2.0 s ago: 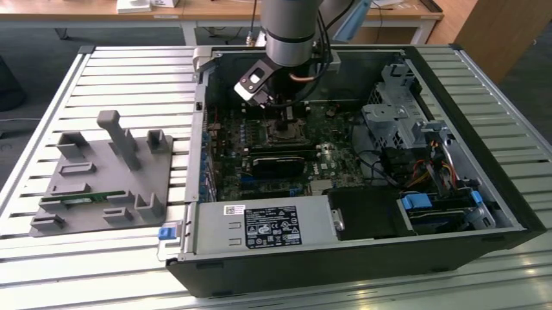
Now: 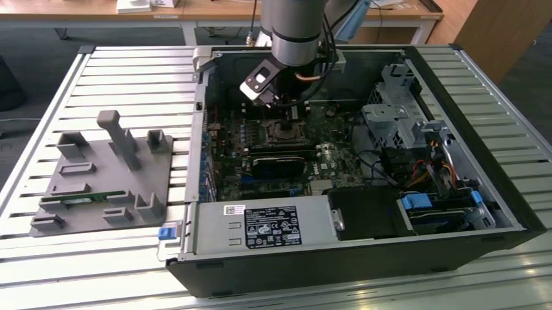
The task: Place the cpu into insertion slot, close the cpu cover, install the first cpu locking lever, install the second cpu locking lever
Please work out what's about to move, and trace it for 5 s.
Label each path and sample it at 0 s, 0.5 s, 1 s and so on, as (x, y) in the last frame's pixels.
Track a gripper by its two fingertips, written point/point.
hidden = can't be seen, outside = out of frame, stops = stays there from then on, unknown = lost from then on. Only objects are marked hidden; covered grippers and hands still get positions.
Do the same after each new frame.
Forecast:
gripper: (285, 134)/(285, 134) (285, 134)/(285, 133) (285, 132)/(285, 132) (285, 131)/(285, 130) (286, 129)/(285, 129) (286, 127)/(286, 127) (286, 126)/(286, 126) (286, 124)/(286, 123) (287, 120)/(287, 119) (287, 115)/(287, 115) (288, 110)/(288, 110)

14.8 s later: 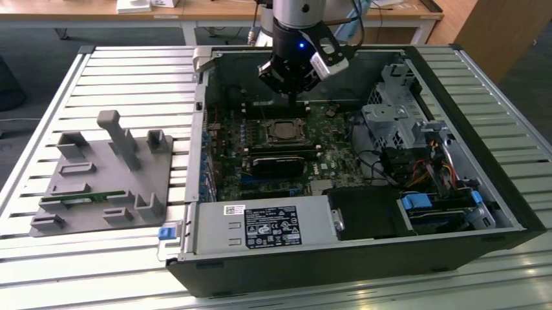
gripper: (289, 112)/(289, 112) (287, 111)/(287, 111) (287, 112)/(287, 112) (283, 113)/(282, 113) (278, 113)/(278, 113) (274, 114)/(274, 114) (268, 114)/(268, 114) (263, 115)/(263, 115) (261, 115)/(261, 115) stops

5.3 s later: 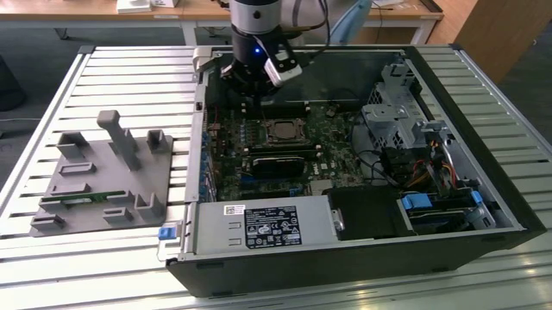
second metal cpu locking lever: (262, 111) (262, 111) (262, 111) (262, 111) (262, 111) (263, 111) (264, 110) (268, 110) (272, 111) (276, 113) (280, 114)
gripper: (256, 115)/(255, 115) (254, 114)/(254, 114) (254, 113)/(253, 113) (253, 110)/(253, 110) (253, 109)/(253, 109) (255, 108)/(254, 108) (259, 108)/(259, 108) (264, 108)/(264, 108) stops

